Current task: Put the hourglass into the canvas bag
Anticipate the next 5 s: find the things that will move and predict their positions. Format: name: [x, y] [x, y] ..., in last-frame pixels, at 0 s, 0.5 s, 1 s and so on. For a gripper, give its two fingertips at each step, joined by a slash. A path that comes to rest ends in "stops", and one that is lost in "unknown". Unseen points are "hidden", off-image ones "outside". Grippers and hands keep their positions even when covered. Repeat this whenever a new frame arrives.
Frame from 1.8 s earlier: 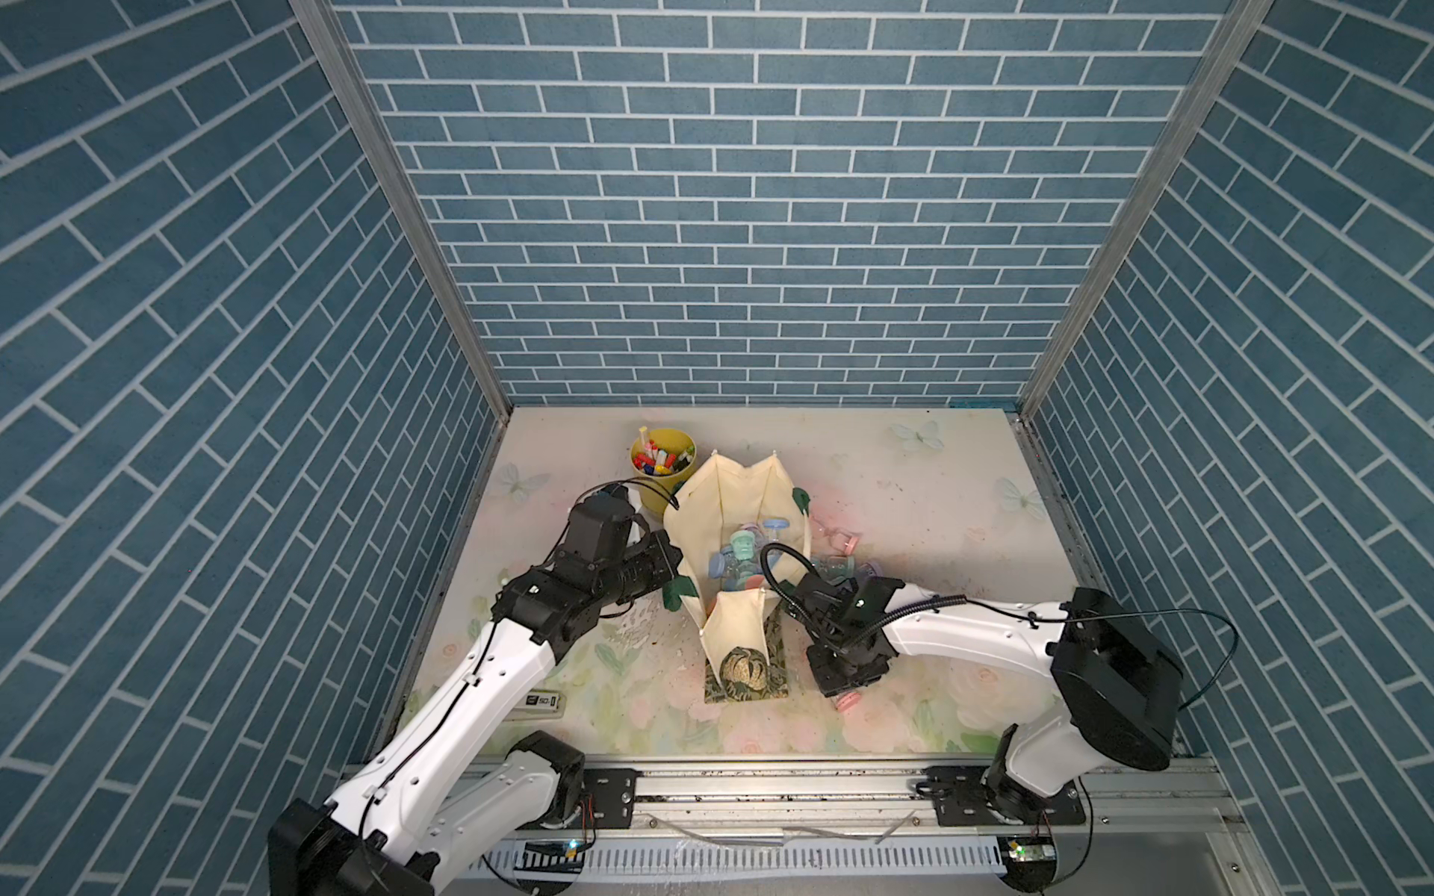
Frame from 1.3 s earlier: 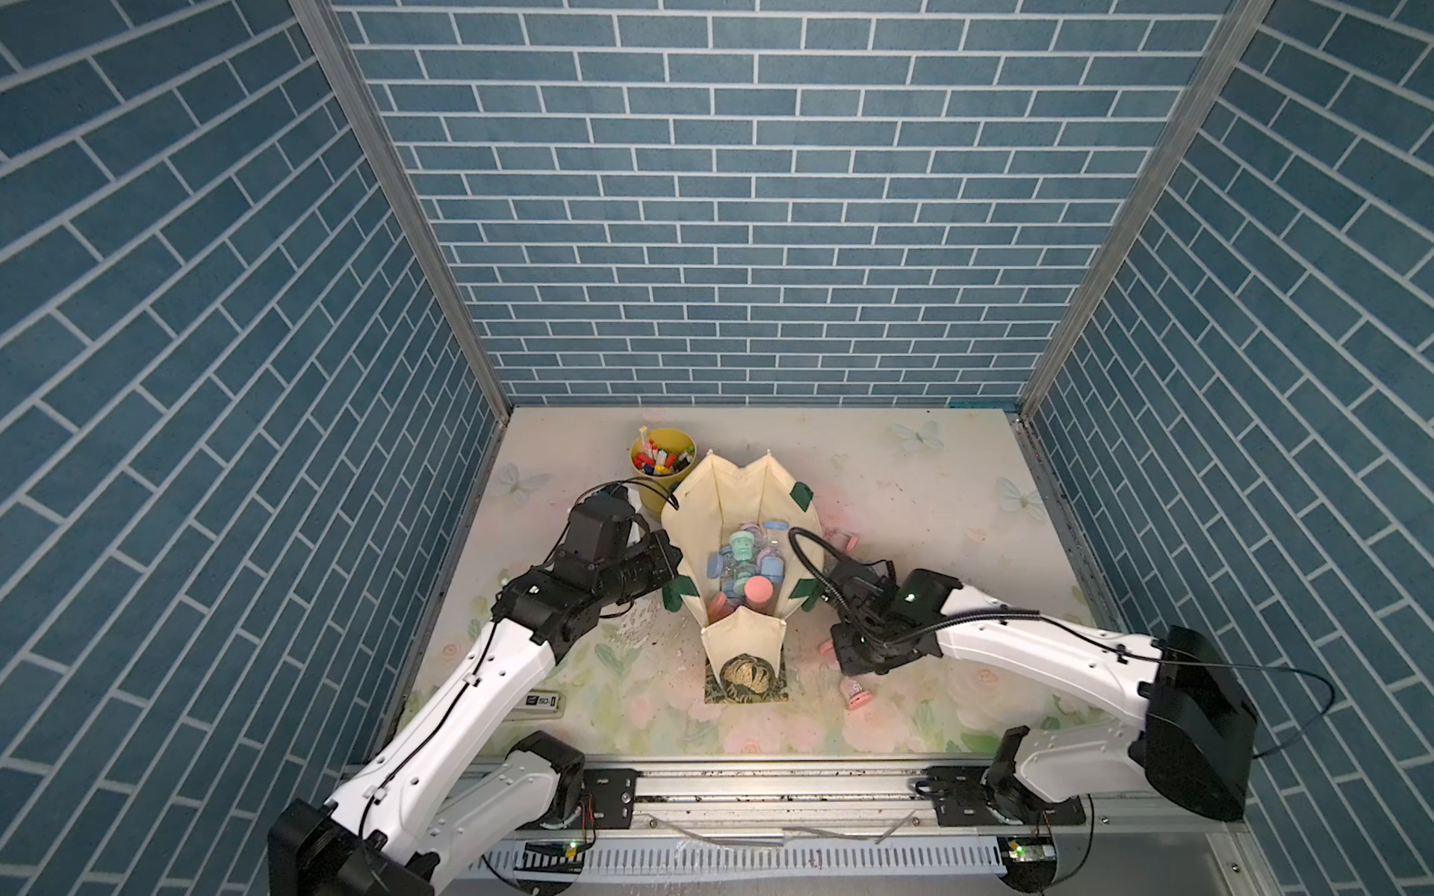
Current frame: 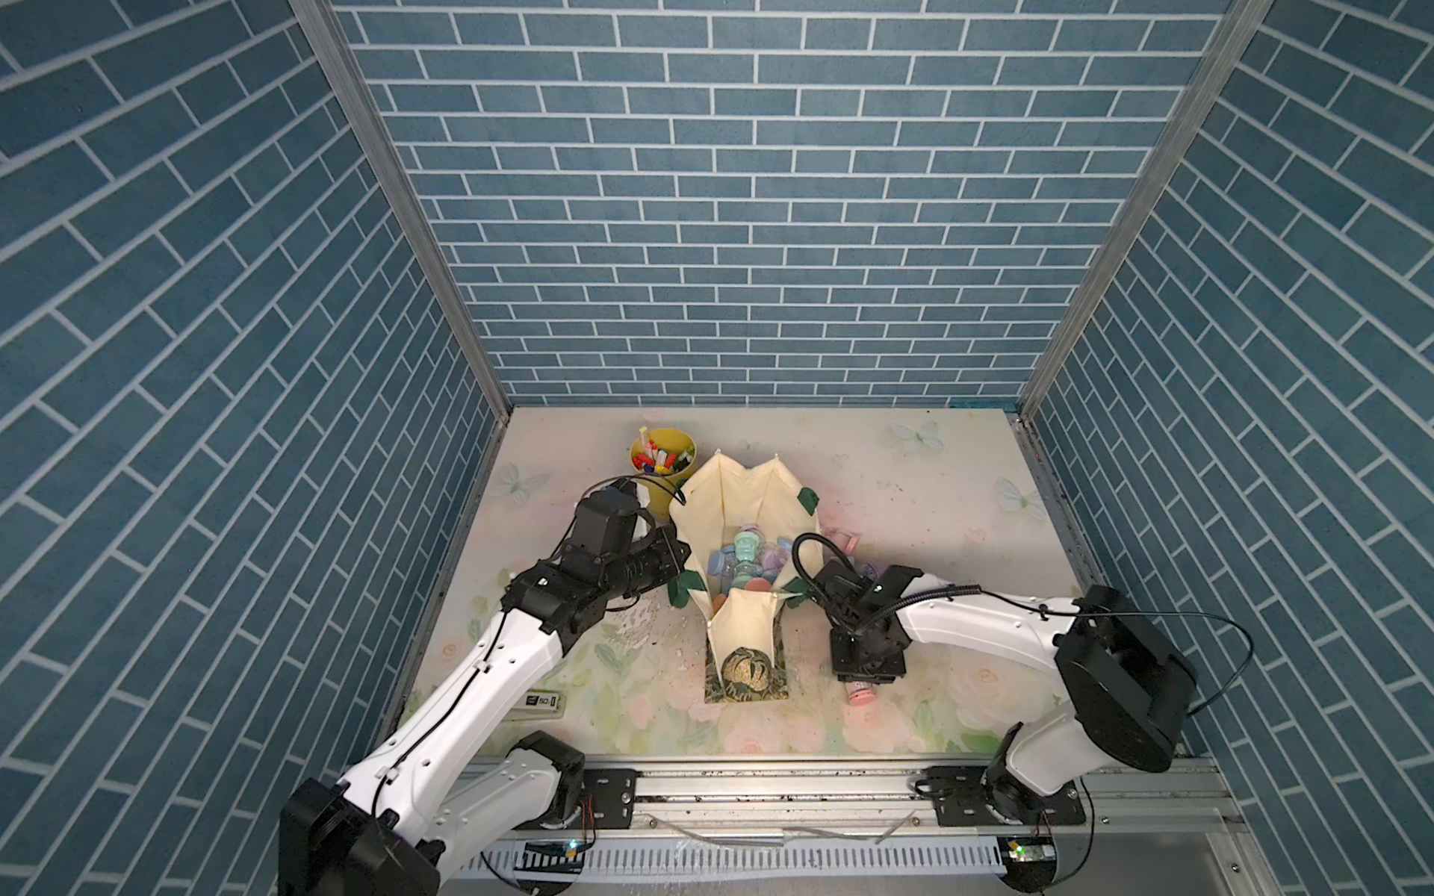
pink hourglass: [858, 679] [902, 637] [908, 632] [905, 629] [896, 599] [872, 521] [829, 493] [773, 497] [756, 526] [749, 562] [742, 598]
right gripper: [840, 676]/[878, 676] [887, 639]/[920, 643] [890, 629]/[926, 633] [889, 627]/[921, 631] [882, 598]/[909, 600] [859, 524]/[884, 527] [816, 500]/[841, 500] [762, 507]/[786, 505] [744, 529]/[768, 529] [736, 555]/[758, 558] [728, 580]/[748, 587]

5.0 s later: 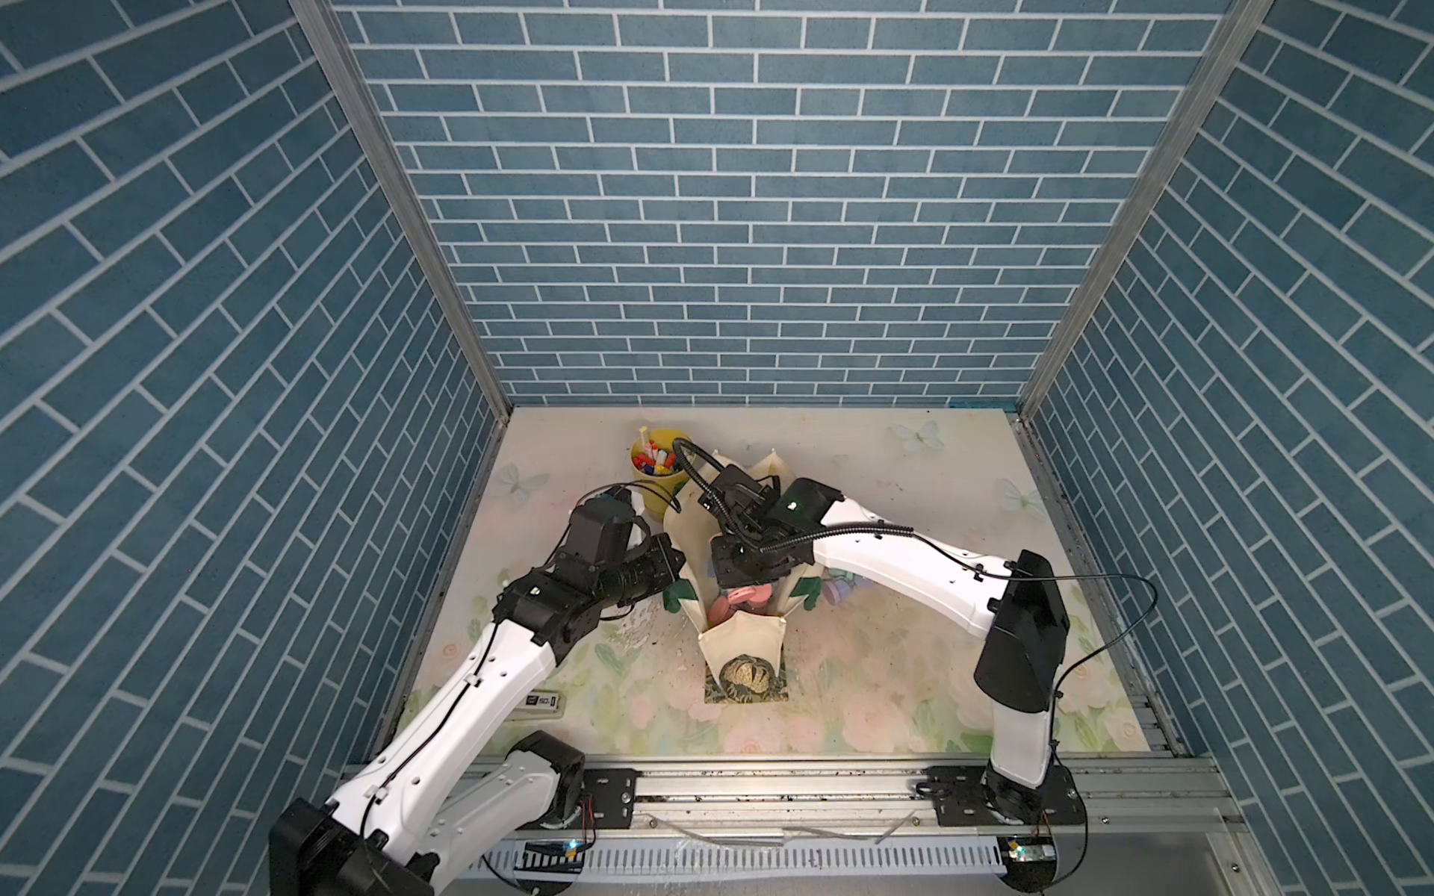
right gripper: [728, 580]/[748, 587] [720, 582]/[753, 584] [737, 560]/[774, 561] [790, 541]/[825, 546] [852, 550]/[885, 560] [864, 565]/[895, 578] [856, 573]/[885, 589] [840, 576]/[869, 594] [839, 582]/[869, 598] [838, 589]/[869, 603] [847, 591]/[869, 600]

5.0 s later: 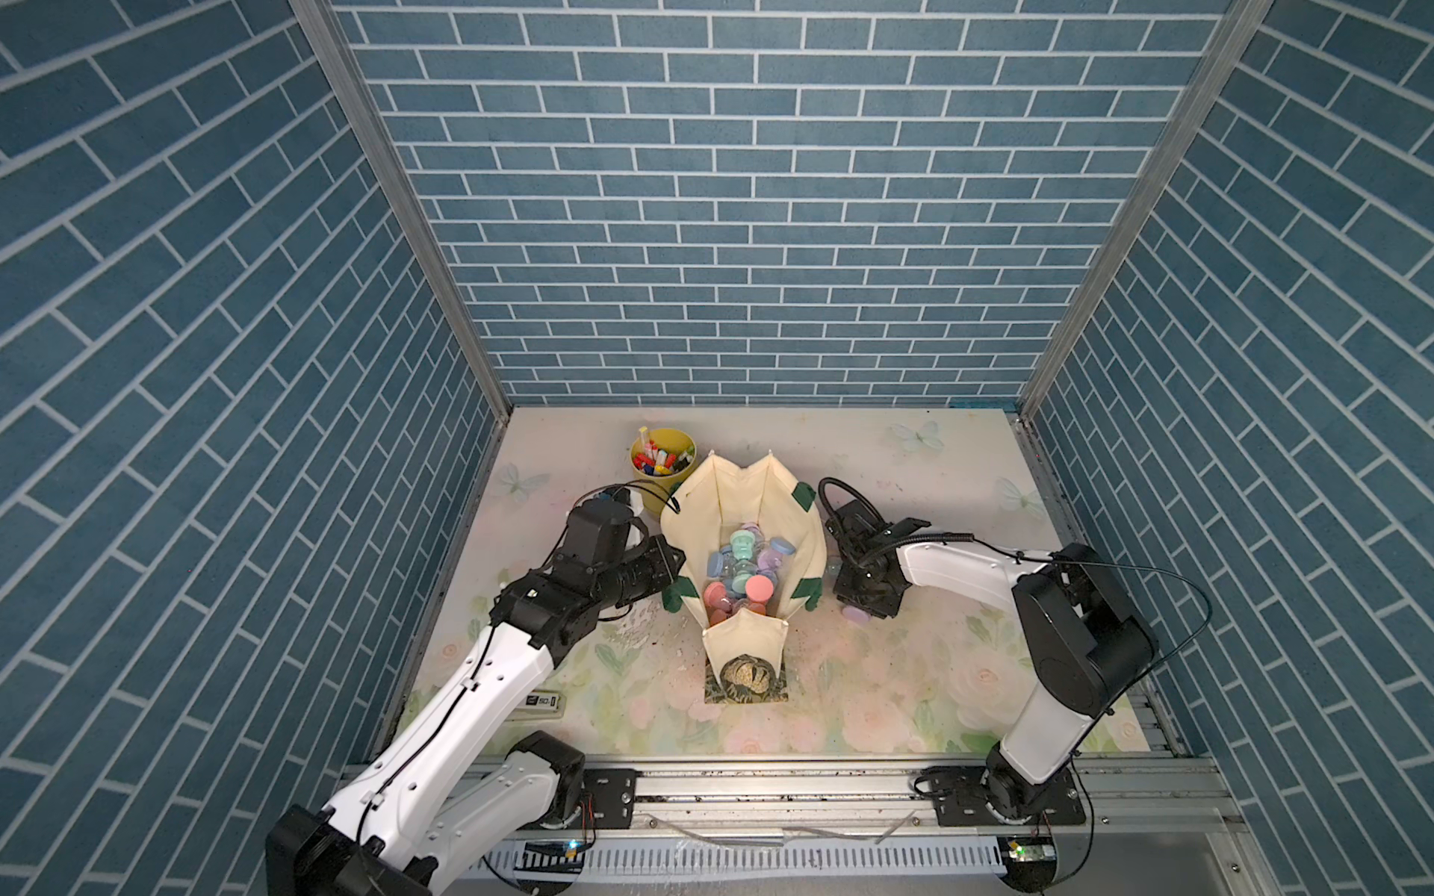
purple hourglass: [858, 596] hidden hidden hidden hidden [807, 504] [789, 514] [772, 524] [770, 538] [773, 547] [771, 550]
right gripper: [847, 591]/[869, 600] [864, 571]/[885, 580] [881, 551]/[901, 560] [851, 541]/[873, 547] [822, 530]/[845, 533] [793, 520]/[818, 520] [777, 529]/[802, 528] [761, 538]/[785, 536] [759, 546]/[783, 544] stops

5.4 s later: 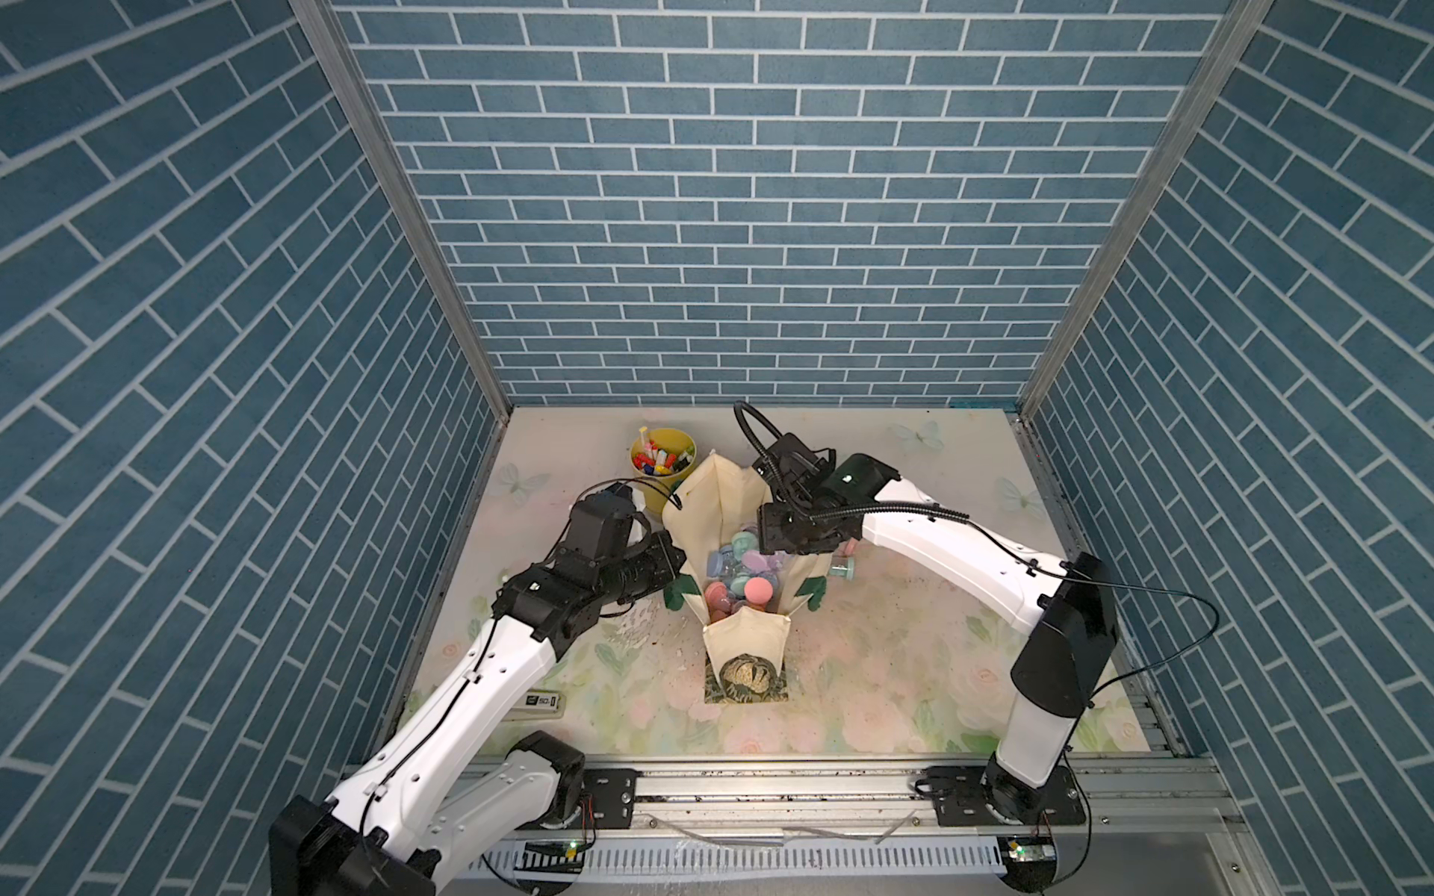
pink hourglass: [842, 547] [842, 547] [842, 547] [842, 547] [842, 547] [842, 547] [842, 547] [850, 549] [862, 555] [872, 562] [879, 563]
right gripper: [757, 542]/[793, 542] [807, 515]/[840, 518] [852, 526]/[882, 532] [851, 537]/[882, 542] [835, 520]/[868, 522] [824, 512]/[859, 516] [828, 523]/[862, 524] [835, 537]/[869, 535] [845, 551]/[879, 550] [855, 561]/[887, 561] [865, 562]/[892, 563]

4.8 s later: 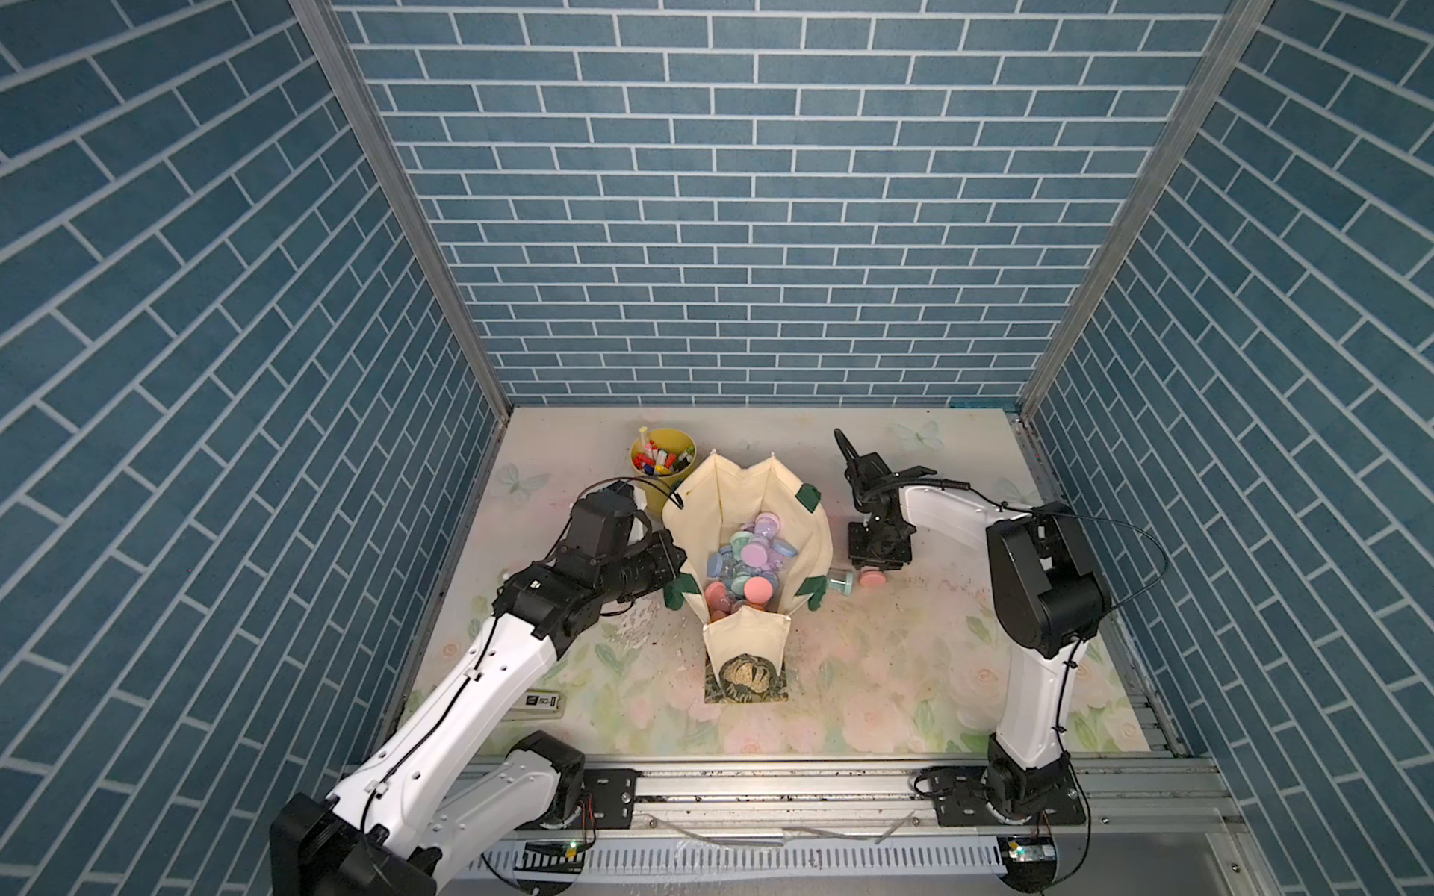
pink hourglass: [872, 562] [890, 564] [884, 518] [843, 494] [793, 503] [748, 518] [731, 551] [732, 562] [725, 566] [708, 569] [708, 567]
right gripper: [858, 560]/[885, 560] [876, 564]/[903, 567] [869, 523]/[894, 526] [829, 501]/[856, 503] [781, 515]/[806, 515] [737, 531]/[762, 529] [719, 554]/[746, 551] [718, 564]/[746, 560] [715, 564]/[746, 560] [740, 551]/[775, 551] [831, 538]/[862, 543]

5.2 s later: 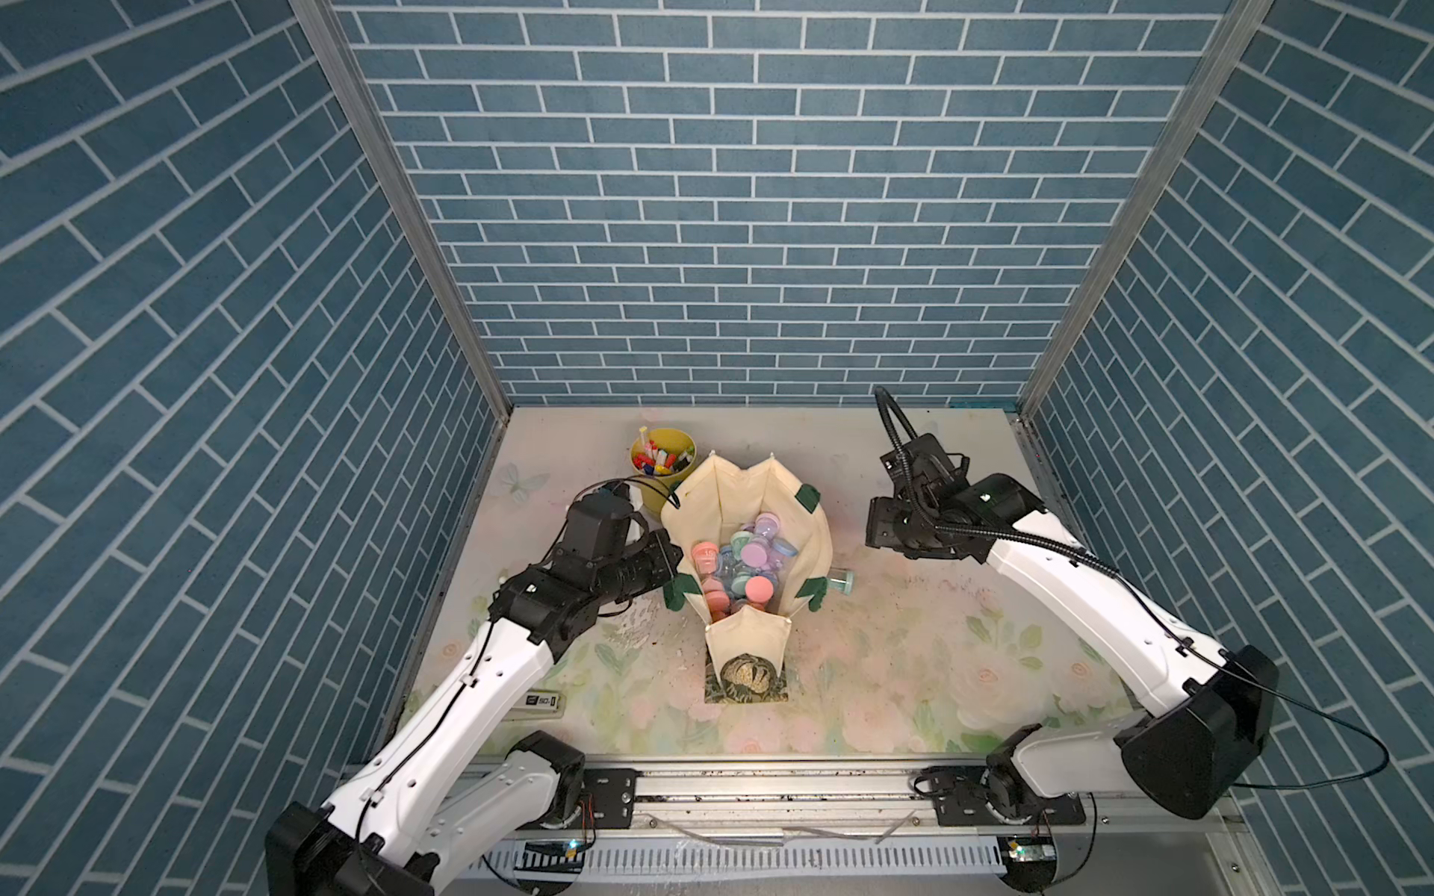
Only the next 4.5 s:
teal hourglass: [836, 582] [836, 582] [836, 582] [834, 580] [852, 582] [870, 592] [871, 593] [874, 591] [883, 572] [874, 529]
right gripper: [867, 533]/[896, 540] [851, 546]/[880, 552] [835, 559]/[864, 564] [825, 570]/[856, 573] [837, 582]/[873, 578] [855, 590]/[887, 590] [857, 591]/[886, 591] [861, 590]/[888, 590] [869, 572]/[896, 574] [860, 531]/[887, 533]

